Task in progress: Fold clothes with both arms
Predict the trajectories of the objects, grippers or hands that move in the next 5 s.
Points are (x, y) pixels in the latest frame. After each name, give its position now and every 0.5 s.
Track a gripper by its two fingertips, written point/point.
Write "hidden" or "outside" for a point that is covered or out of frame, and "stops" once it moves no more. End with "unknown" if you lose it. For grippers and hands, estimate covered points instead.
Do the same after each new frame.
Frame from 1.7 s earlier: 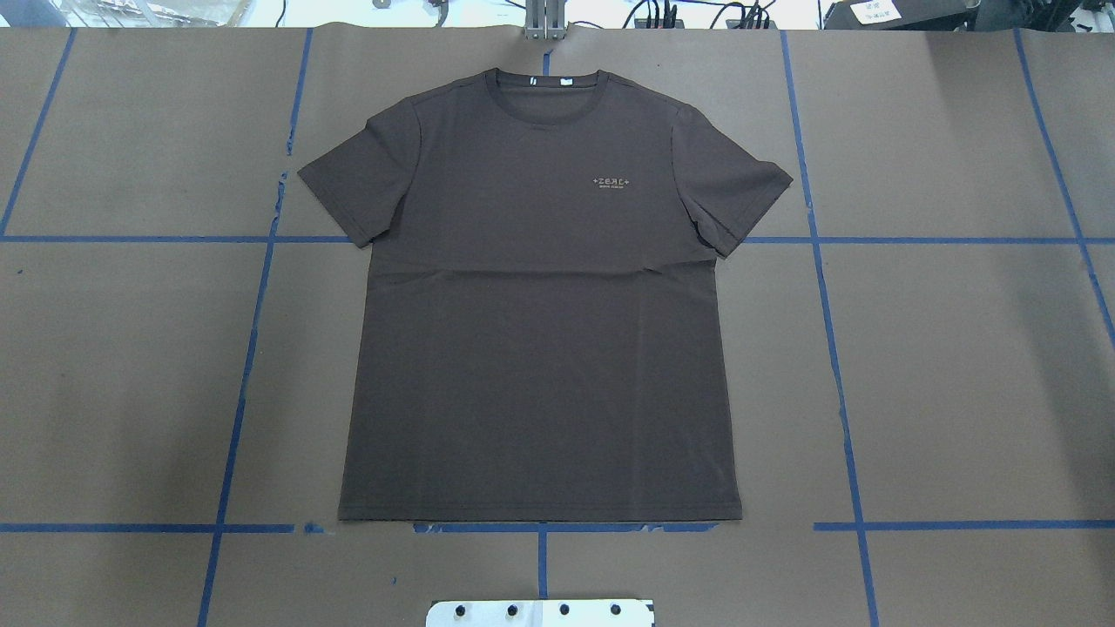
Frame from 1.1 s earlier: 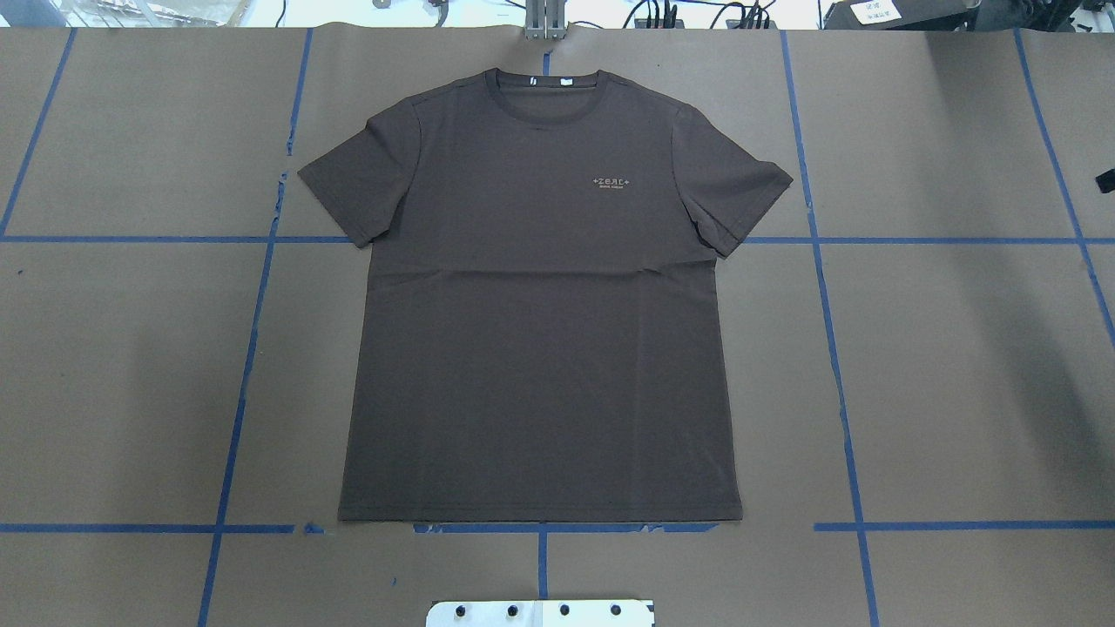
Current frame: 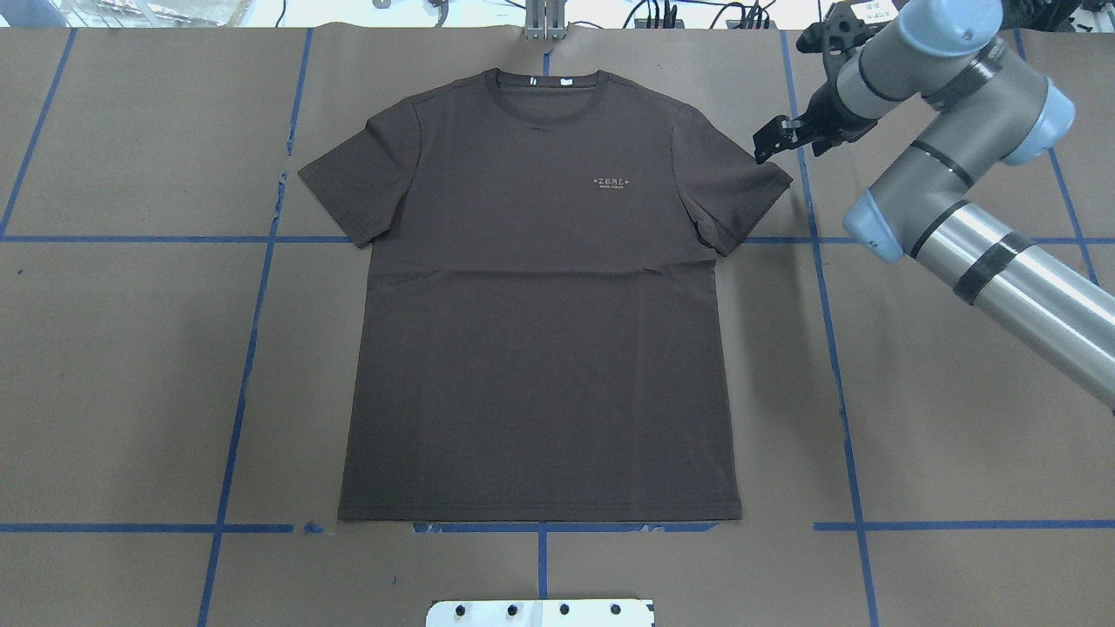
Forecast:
robot's left gripper: outside outside outside outside outside outside outside outside (97, 114)/(154, 123) (208, 103)/(261, 100) (245, 124)/(299, 120)
robot's right gripper: (761, 159)/(814, 152) (748, 181)/(800, 174) (756, 186)/(801, 180) (771, 182)/(778, 182) (743, 166)/(744, 166) (656, 154)/(658, 154) (610, 157)/(611, 157) (601, 148)/(638, 149) (642, 119)/(704, 128) (686, 77)/(754, 92) (734, 94)/(804, 108)

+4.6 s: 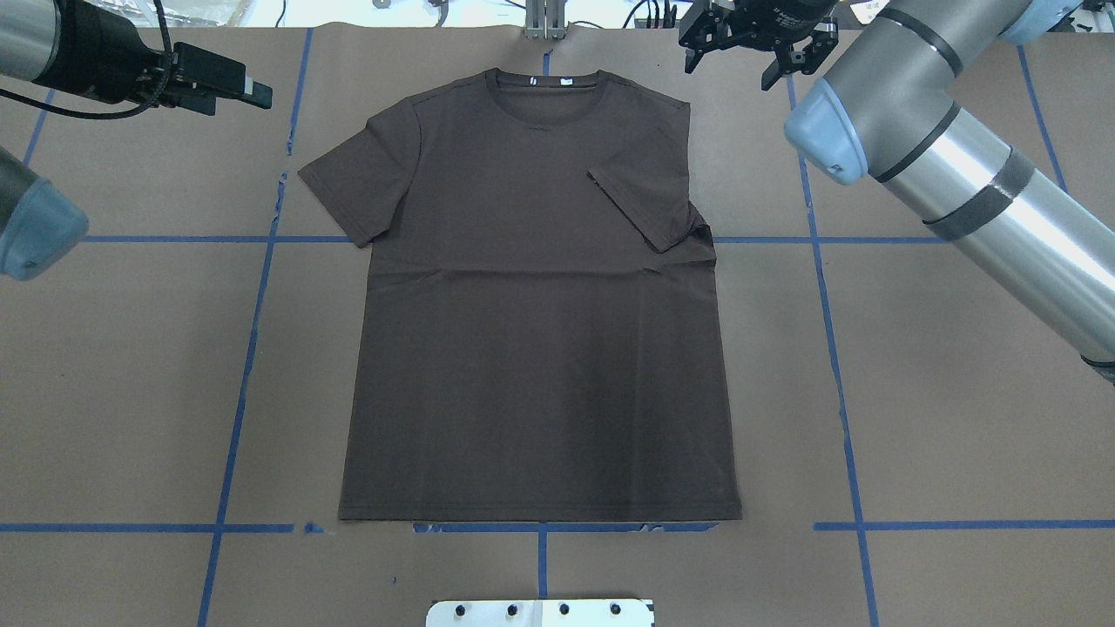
robot's left gripper: (218, 105)/(270, 99) (264, 148)/(318, 144) (286, 167)/(343, 160) (276, 171)/(333, 163) (281, 180)/(337, 175) (287, 175)/(342, 170) (286, 176)/(336, 171) (287, 174)/(328, 171) (299, 173)/(320, 171) (315, 168)/(317, 168) (364, 140)/(366, 139)
robot's right gripper: (691, 72)/(761, 87) (754, 103)/(824, 117) (803, 128)/(872, 142) (801, 143)/(870, 156) stops

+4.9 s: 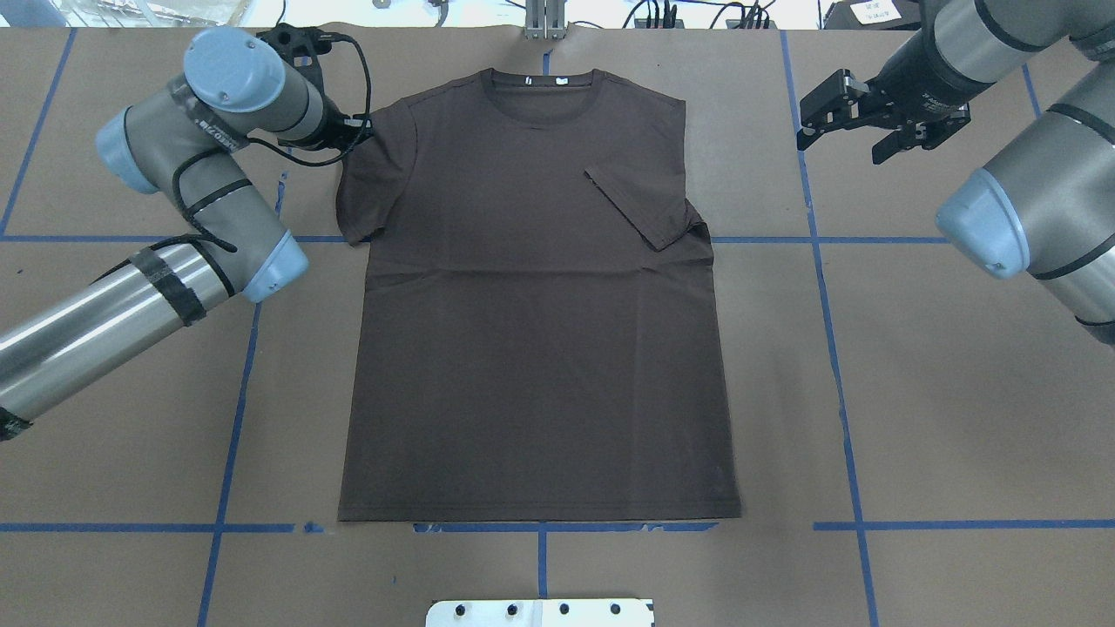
robot's left gripper: (351, 146)/(352, 146) (453, 146)/(454, 145) (471, 155)/(473, 155) (466, 157)/(508, 146) (435, 196)/(494, 181) (366, 228)/(432, 217) (356, 232)/(425, 223) (356, 232)/(425, 223) (358, 236)/(427, 227) (361, 242)/(430, 233) (362, 245)/(430, 237)
robot's right gripper: (800, 146)/(870, 158) (805, 150)/(874, 162) (809, 155)/(878, 167) (816, 162)/(885, 174) (810, 239)/(879, 246) (751, 373)/(818, 381) (713, 485)/(779, 495) (711, 507)/(777, 516) (711, 510)/(773, 519) (722, 516)/(748, 519) (732, 515)/(739, 517)

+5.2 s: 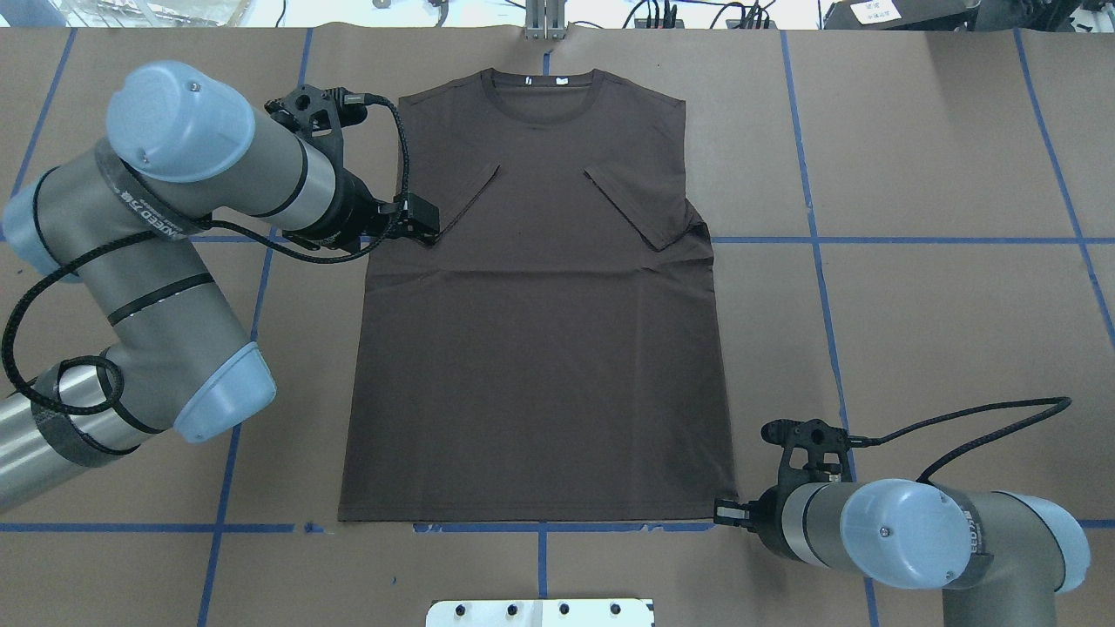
dark brown T-shirt: (542, 305) (542, 305) (542, 305) (542, 305) (542, 305) (542, 305) (542, 305) (542, 305) (542, 305) (547, 307) (570, 361)
robot's left gripper: (364, 247)/(432, 239) (366, 259)/(434, 249) (367, 351)/(435, 331) (322, 465)/(389, 433) (317, 499)/(380, 466) (321, 518)/(381, 486) (327, 519)/(380, 491) (335, 516)/(373, 495) (364, 512)/(365, 511) (368, 513)/(369, 512) (366, 557)/(368, 556)
robot's right gripper: (736, 515)/(736, 515) (736, 510)/(736, 510) (740, 508)/(740, 508) (736, 509)/(737, 509) (734, 508)/(735, 508) (734, 507)/(735, 507) (737, 501)/(737, 502) (740, 495)/(740, 495) (741, 493)/(741, 493) (760, 511)/(761, 511) (777, 589)/(778, 589)

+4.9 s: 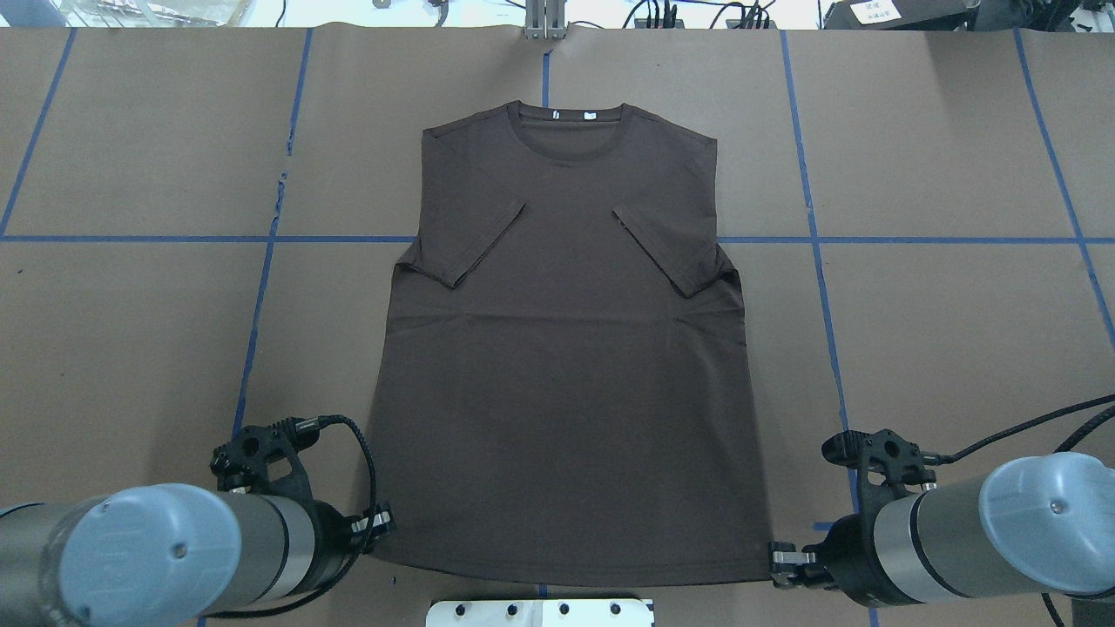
dark brown T-shirt: (570, 355) (566, 391) (558, 397) (556, 343) (554, 314) (549, 299) (546, 287) stops
robot's left gripper: (368, 539)/(369, 539) outside (368, 625)/(370, 625) (362, 460)/(364, 460) (363, 313)/(365, 313) (357, 221)/(358, 221) (364, 194)/(365, 194) (369, 190)/(370, 189) (373, 187)/(374, 187) (379, 184)/(380, 184) (367, 186)/(401, 175)
robot's right gripper: (777, 575)/(777, 575) (784, 617)/(784, 617) (772, 544)/(772, 544) (765, 392)/(765, 392) (751, 268)/(751, 269) (734, 225)/(734, 225) (734, 192)/(735, 192) (726, 181)/(726, 181) (728, 183)/(728, 183) (720, 177)/(720, 177) (702, 175)/(731, 191)

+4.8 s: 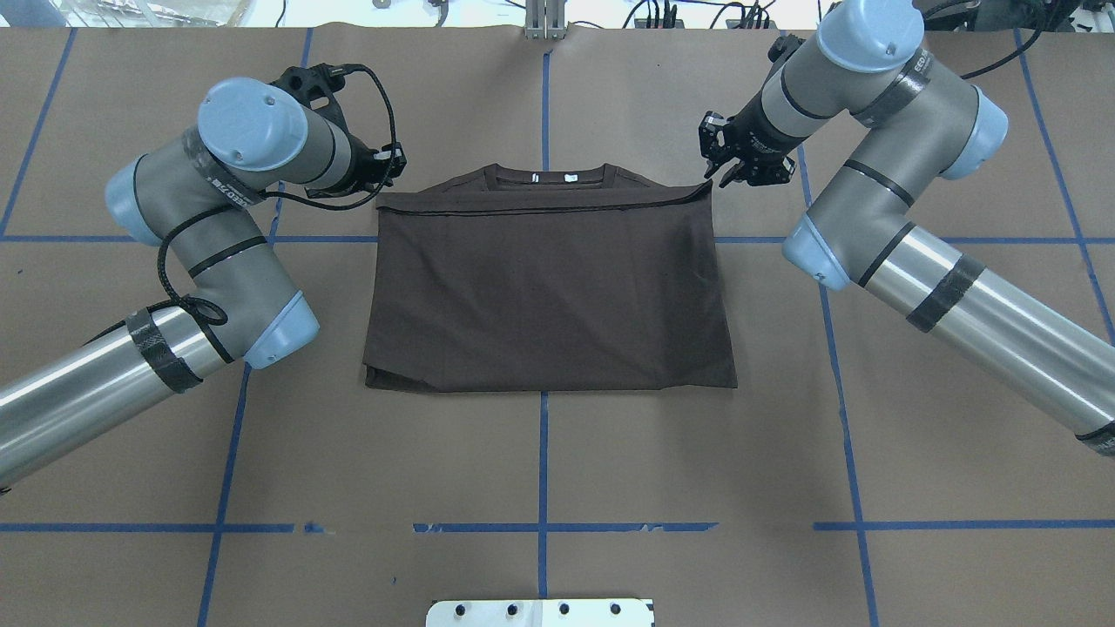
dark brown T-shirt: (547, 286) (547, 286) (547, 286) (547, 286) (547, 286) (547, 286) (558, 302) (578, 339) (599, 387) (620, 434) (620, 434)
robot's left gripper: (377, 184)/(386, 181) (358, 187)/(414, 168) (362, 182)/(420, 161) (363, 180)/(422, 158) (363, 180)/(421, 159) (363, 181)/(421, 159) (363, 181)/(422, 159) (366, 178)/(425, 157) (373, 182)/(432, 160) (371, 257)/(430, 232) (399, 384)/(449, 352)
robot's right gripper: (710, 176)/(721, 183) (699, 198)/(749, 223) (717, 323)/(775, 342) (709, 362)/(768, 378) (699, 378)/(755, 392) (714, 388)/(734, 392) (724, 398)/(725, 398) (738, 540)/(740, 540) outside (694, 557)/(760, 567) (693, 418)/(757, 440)

